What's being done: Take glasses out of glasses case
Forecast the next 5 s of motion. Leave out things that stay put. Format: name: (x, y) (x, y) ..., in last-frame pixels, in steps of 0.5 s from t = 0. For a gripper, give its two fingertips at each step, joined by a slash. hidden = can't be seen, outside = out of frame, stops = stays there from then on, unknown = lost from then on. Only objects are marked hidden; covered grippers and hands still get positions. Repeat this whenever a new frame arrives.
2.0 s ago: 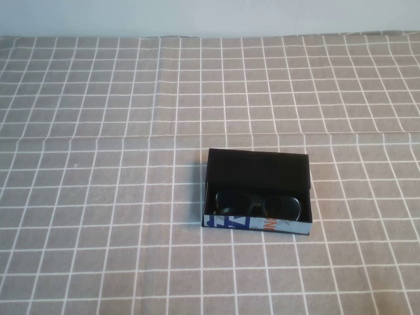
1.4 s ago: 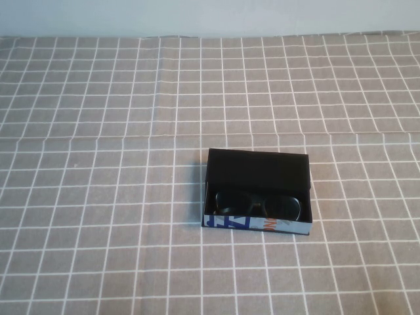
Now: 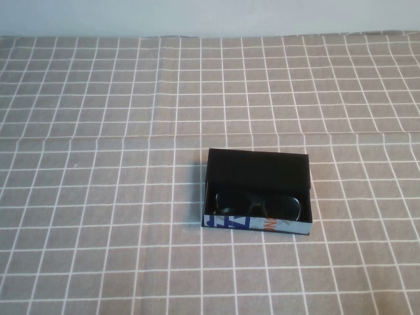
robot's right gripper: outside outside outside outside outside outside outside (403, 106)/(403, 106) (312, 148)/(312, 148) (274, 210)/(274, 202) (257, 214)/(260, 195)

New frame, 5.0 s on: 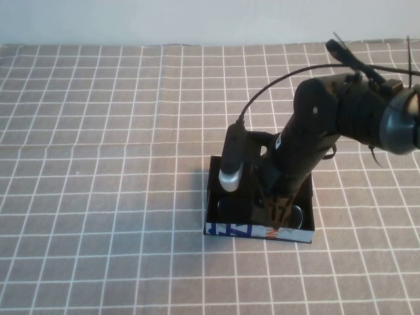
black-framed glasses: (260, 213) (260, 213) (274, 171) (289, 128) (419, 190) (383, 220) (378, 221) (372, 221) (369, 222) stops
robot's right gripper: (257, 214)/(260, 195) (254, 219)/(257, 200) (254, 194)/(255, 191) (282, 130)/(286, 128) outside (383, 210)/(388, 210) (367, 211)/(386, 211) (412, 130)/(413, 130) outside outside outside

